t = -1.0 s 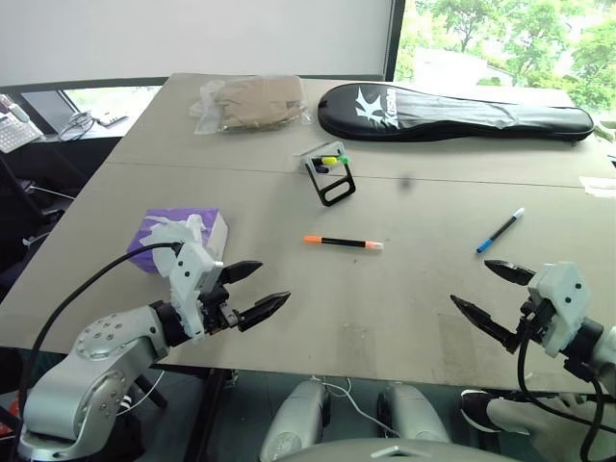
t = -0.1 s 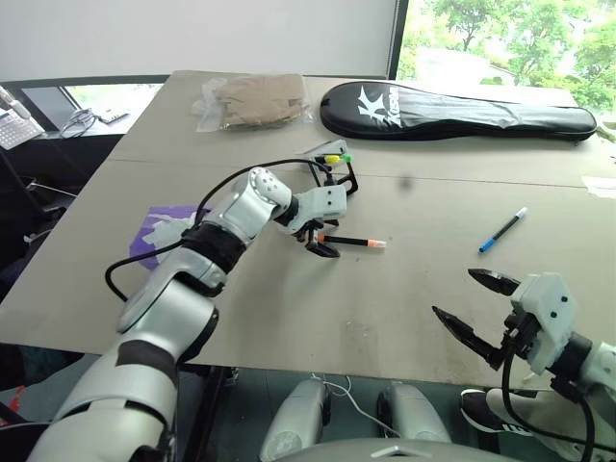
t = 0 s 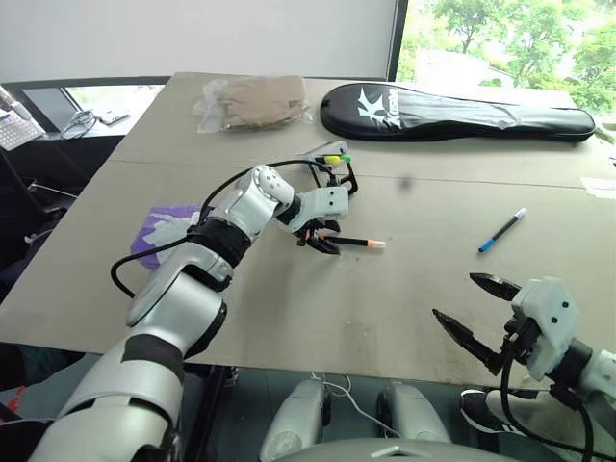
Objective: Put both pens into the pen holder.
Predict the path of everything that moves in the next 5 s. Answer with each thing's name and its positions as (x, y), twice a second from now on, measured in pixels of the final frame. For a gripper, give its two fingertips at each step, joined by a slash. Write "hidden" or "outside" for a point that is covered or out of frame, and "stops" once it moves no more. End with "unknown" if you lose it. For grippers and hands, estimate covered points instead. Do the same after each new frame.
black pen with orange cap: (345, 242) (366, 240) (387, 239) (383, 181) (346, 135) (346, 133) (328, 146) (319, 154) hidden (319, 154) (319, 154)
black pen with blue cap: (499, 229) (499, 229) (499, 229) (499, 229) (499, 229) (499, 229) (499, 229) (499, 229) (499, 229) (499, 220) (443, 200)
left gripper: (341, 231)/(340, 253) (359, 235)/(360, 250) (377, 240)/(380, 247) (309, 200)/(331, 215) (256, 185)/(290, 197) (238, 183)/(275, 193) (241, 180)/(278, 191) (284, 182)/(318, 198) (372, 191)/(395, 219) (372, 193)/(392, 228) (379, 190)/(404, 201)
right gripper: (470, 274)/(432, 309) (433, 243)/(407, 261) (397, 211)/(382, 213) (388, 154)/(381, 156) (349, 112)/(343, 115) (352, 109)/(345, 112) (352, 121)/(331, 128) (405, 154)/(368, 163) (502, 223)/(468, 222) (491, 229)/(480, 230) (447, 215)/(439, 216)

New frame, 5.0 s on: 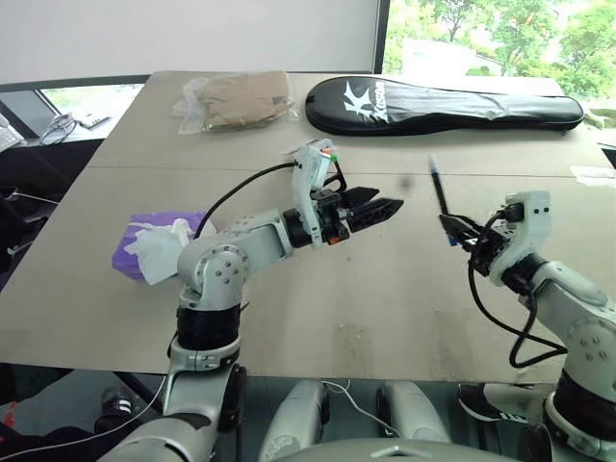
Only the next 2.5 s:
black pen with blue cap: (443, 200) (381, 208) (353, 184) (324, 146) (331, 154) (333, 152)
left gripper: (379, 190)/(404, 201) (383, 173)/(387, 175) (362, 154)/(367, 157) (342, 122)/(348, 130) (357, 130)/(361, 142) (359, 128)/(363, 141)
right gripper: (447, 215)/(439, 216) (396, 223)/(389, 230) (404, 212)/(387, 230) (424, 200)/(393, 232) (432, 203)/(401, 238) (435, 205)/(402, 241)

